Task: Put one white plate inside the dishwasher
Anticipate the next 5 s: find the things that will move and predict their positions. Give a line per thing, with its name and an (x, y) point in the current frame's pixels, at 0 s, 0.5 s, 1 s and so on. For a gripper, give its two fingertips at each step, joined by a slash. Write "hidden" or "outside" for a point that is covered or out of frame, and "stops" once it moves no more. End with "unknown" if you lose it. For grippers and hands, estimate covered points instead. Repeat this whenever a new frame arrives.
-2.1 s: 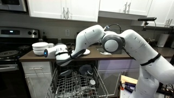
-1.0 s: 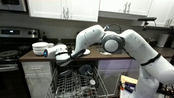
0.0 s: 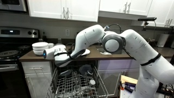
white plate: (83, 51) (82, 51) (80, 51) (80, 52) (79, 54) (79, 55) (77, 56) (75, 58) (75, 58) (74, 61) (73, 63)
gripper: (75, 54)/(75, 55) (75, 54)/(75, 55) (74, 55)/(74, 55) (74, 56)/(74, 56) (73, 58)/(73, 59) (73, 59)/(73, 60) (72, 61)/(71, 61) (70, 62)/(70, 63) (70, 63)/(70, 63) (70, 65)/(70, 65) (69, 67)/(69, 67)

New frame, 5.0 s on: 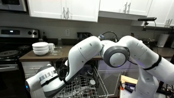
white plate: (73, 63) (73, 64) (72, 66) (71, 68) (71, 68) (71, 73) (71, 76) (70, 80) (70, 82) (68, 84) (67, 86)
gripper: (69, 67)/(69, 67) (69, 68)/(69, 69) (68, 70)/(68, 71) (65, 73)/(65, 73) (65, 73)/(65, 73) (66, 77)/(66, 78) (66, 81)/(66, 82) (65, 85)/(65, 85) (66, 87)/(66, 88) (64, 89)/(64, 90) (61, 92)/(61, 92)

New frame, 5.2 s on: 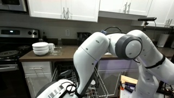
white plate: (66, 86) (67, 87) (70, 87) (70, 87) hidden hidden hidden hidden hidden hidden hidden
gripper: (62, 92)/(61, 92) (62, 93)/(62, 93) (66, 94)/(66, 94) (65, 93)/(65, 93) (68, 93)/(67, 93) (68, 92)/(68, 93) (69, 92)/(68, 93) (66, 97)/(65, 97) (70, 95)/(70, 96) (73, 94)/(72, 95) (73, 95)/(73, 95)

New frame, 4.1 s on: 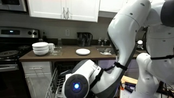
white plate: hidden hidden hidden (74, 93) (74, 95) (75, 97) (76, 97) (78, 97) (81, 97) (83, 97) (85, 97)
gripper: (71, 95)/(71, 96) (73, 94)/(72, 95) (73, 95)/(72, 95) (73, 91)/(72, 92) (75, 95)/(75, 95) (76, 95)/(75, 96) (77, 96)/(77, 96) (79, 97)/(78, 97) (85, 96)/(85, 97) stops

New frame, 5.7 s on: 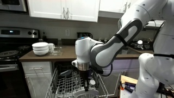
white plate: (86, 96) (85, 95) (85, 94) (83, 94) (81, 95) (79, 96) (81, 97) stops
gripper: (86, 90)/(86, 90) (85, 89)/(85, 89) (85, 89)/(85, 89) (84, 85)/(84, 86) (80, 85)/(80, 85) (82, 87)/(83, 87) (85, 90)/(86, 90) (85, 90)/(85, 90) (83, 89)/(83, 90) (83, 90)/(83, 91) (83, 91)/(83, 91)

